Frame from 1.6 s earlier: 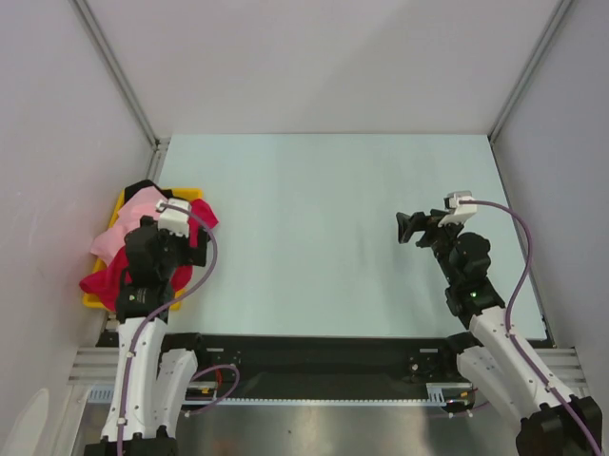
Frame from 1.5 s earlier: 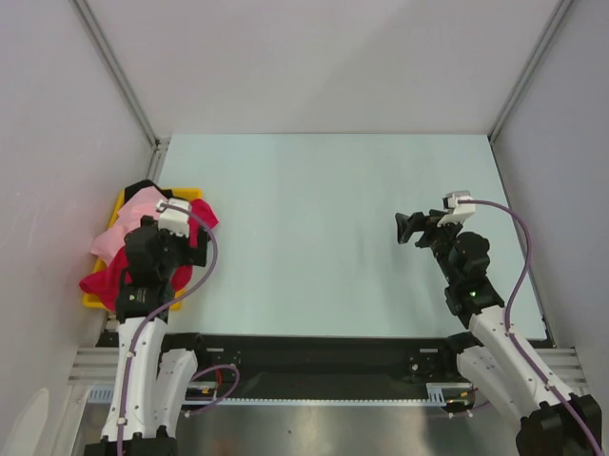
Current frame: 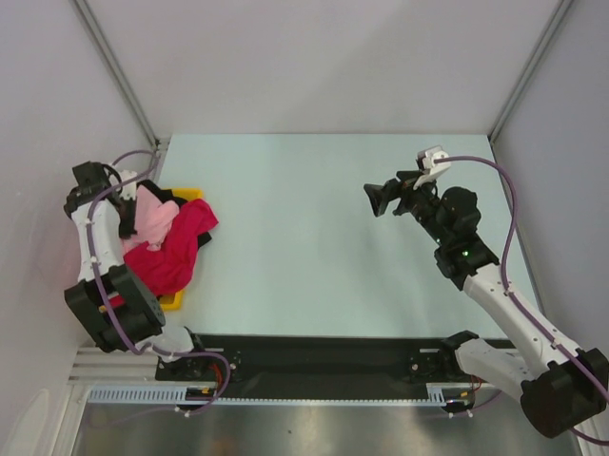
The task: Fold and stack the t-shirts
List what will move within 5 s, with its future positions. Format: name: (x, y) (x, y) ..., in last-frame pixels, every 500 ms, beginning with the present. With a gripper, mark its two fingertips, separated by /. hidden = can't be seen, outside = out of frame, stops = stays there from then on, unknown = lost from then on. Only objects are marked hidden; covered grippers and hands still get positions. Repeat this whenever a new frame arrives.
pink t-shirt: (139, 223) (221, 198) (298, 185) (324, 235) (323, 236) (323, 232) (323, 223) (329, 219) (340, 229) stops
red t-shirt: (155, 261) (159, 268) (163, 275) stops
robot's left gripper: (126, 237)/(126, 237) (167, 106)/(167, 106) (286, 129)/(286, 129) (285, 158)/(307, 167) (197, 179)/(226, 182) (182, 185)/(212, 187) (145, 145)/(180, 148) (253, 172)/(274, 189) (305, 177)/(322, 191) (311, 184)/(325, 194) (317, 203)/(317, 203)
robot's right gripper: (365, 185)/(396, 173) (372, 175)/(404, 166) (385, 166)/(417, 165) (356, 213)/(384, 210) (306, 298)/(321, 278) (306, 290)/(306, 290) (332, 115)/(332, 115) (400, 245)/(400, 245) (408, 243)/(427, 251) (344, 232)/(360, 229) (359, 224)/(359, 224)

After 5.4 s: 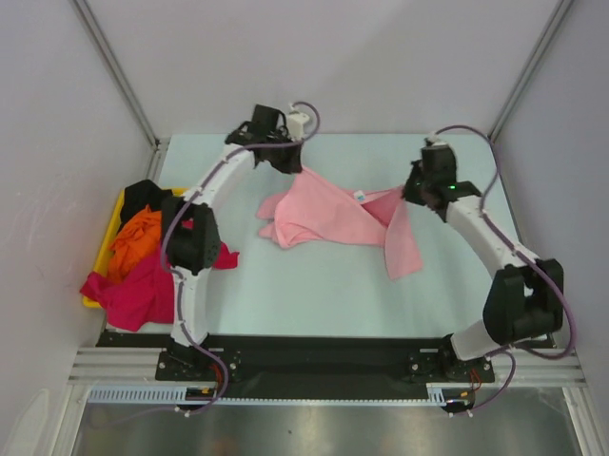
pink t-shirt: (340, 219) (338, 150) (346, 223) (336, 166) (333, 102) (344, 152) (331, 223) (331, 210) (331, 212) stops
robot's left gripper: (301, 170)/(301, 170) (210, 87)/(210, 87) (218, 236)/(218, 236) (212, 123)/(212, 123) (194, 60)/(194, 60) (173, 99)/(173, 99) (213, 136)/(213, 136) (224, 131)/(246, 134) (232, 186)/(248, 202) (243, 248)/(248, 269) (245, 253)/(245, 253)
robot's right gripper: (403, 193)/(403, 193) (452, 133)/(452, 133) (448, 234)/(448, 234) (427, 143)/(427, 143) (462, 51)/(462, 51) (508, 116)/(508, 116) (450, 173)/(450, 173) (414, 149)/(429, 165) (435, 209)/(454, 223) (411, 276)/(426, 286) (430, 275)/(430, 275)

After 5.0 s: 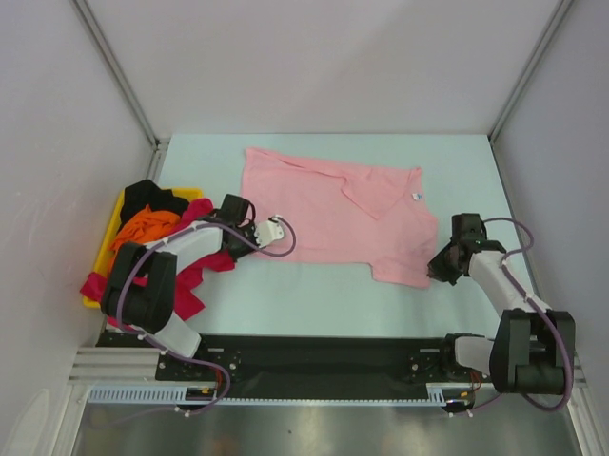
pink t-shirt: (335, 214) (337, 219) (333, 209) (333, 208) (333, 208) (336, 212) (347, 244) stops
robot's left gripper: (245, 252)/(245, 252) (246, 253)/(246, 253) (248, 218)/(248, 218) (238, 202)/(253, 221) (242, 237)/(249, 253) (248, 243)/(248, 243) (255, 276)/(260, 296) (250, 176)/(263, 192) (241, 176)/(256, 188) (240, 190)/(258, 199) (244, 194)/(259, 199)
robot's right gripper: (429, 274)/(429, 274) (436, 259)/(436, 259) (424, 216)/(424, 216) (426, 202)/(445, 213) (431, 240)/(445, 251) (442, 253)/(442, 253) (460, 276)/(469, 289) (439, 218)/(447, 225) (418, 231)/(428, 237) (419, 233)/(419, 233) (421, 210)/(421, 210)

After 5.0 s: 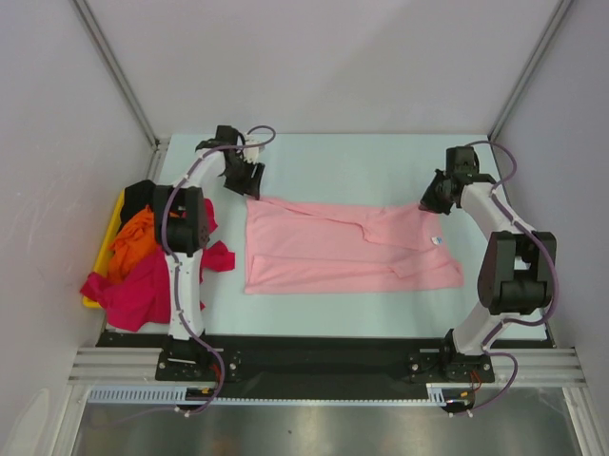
robot's left gripper: (245, 195)/(258, 199) (256, 204)/(256, 204) (247, 199)/(247, 199) (248, 233)/(248, 233) (248, 214)/(248, 214) (250, 186)/(250, 186) (247, 177)/(247, 177) (243, 222)/(243, 222) (248, 243)/(248, 243) (246, 245)/(249, 252) (250, 209)/(258, 222)
robot's right gripper: (421, 207)/(421, 207) (423, 197)/(423, 197) (438, 217)/(438, 217) (443, 240)/(443, 240) (446, 233)/(446, 233) (440, 204)/(440, 204) (441, 194)/(441, 194) (443, 236)/(443, 236) (448, 256)/(448, 256) (447, 263)/(450, 266) (464, 256)/(471, 264)

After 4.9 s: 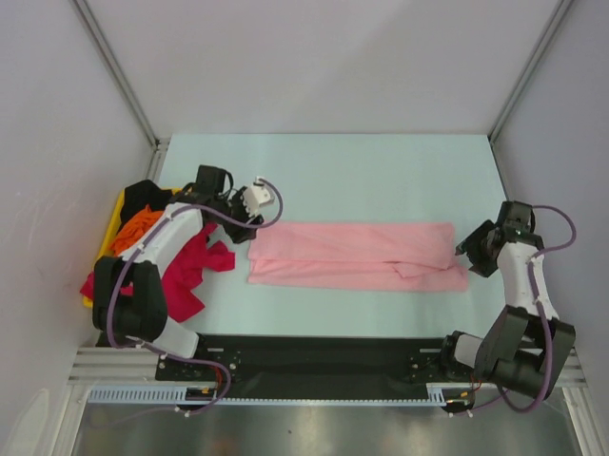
pink t-shirt: (355, 256) (355, 256) (349, 243) (340, 233) (340, 234) (341, 235) (341, 230) stops
robot's left gripper: (247, 220)/(255, 237) (258, 218)/(266, 229) (257, 240)/(262, 252) (281, 275)/(283, 289) (290, 289)/(292, 304) (278, 272)/(281, 289) (292, 283)/(293, 302) (305, 287)/(305, 307) (302, 267)/(292, 295) (318, 292)/(301, 312) (316, 308)/(314, 310)
robot's right gripper: (458, 254)/(471, 267) (451, 280)/(451, 280) (442, 234)/(442, 234) (392, 171)/(392, 171) (389, 158)/(390, 159) (398, 157)/(406, 163) (382, 166)/(382, 166) (384, 151)/(392, 161) (395, 232)/(407, 238) (377, 302)/(387, 306) (376, 306)/(376, 306)

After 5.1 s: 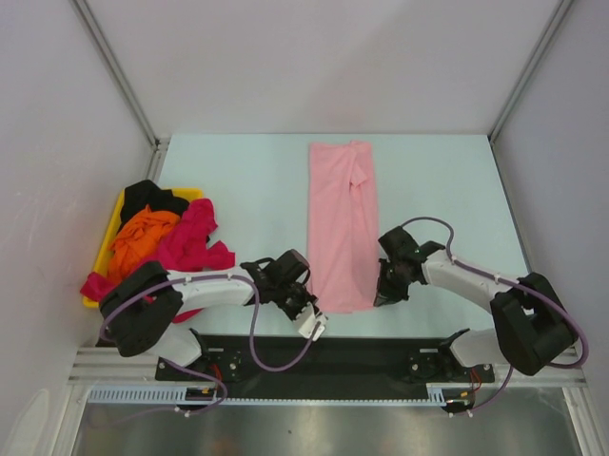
pink t-shirt: (344, 227) (344, 204) (345, 195) (346, 191) (346, 191) (345, 190) (345, 191) (350, 215) (343, 249) (337, 250) (339, 239)
robot's left gripper: (313, 309)/(313, 309) (321, 234)/(321, 234) (323, 204)/(323, 204) (324, 189)/(325, 194) (315, 174)/(322, 186) (325, 226)/(327, 242) (321, 235)/(321, 245) (317, 249)/(317, 249) (291, 306)/(291, 306) (305, 237)/(305, 237) (310, 216)/(310, 216)
robot's right gripper: (376, 303)/(376, 303) (372, 236)/(372, 236) (371, 201)/(371, 201) (368, 191)/(374, 194) (387, 187)/(400, 192) (378, 230)/(391, 236) (380, 235)/(380, 235) (385, 259)/(385, 259) (374, 309)/(374, 309) (376, 241)/(376, 241) (373, 217)/(373, 217)

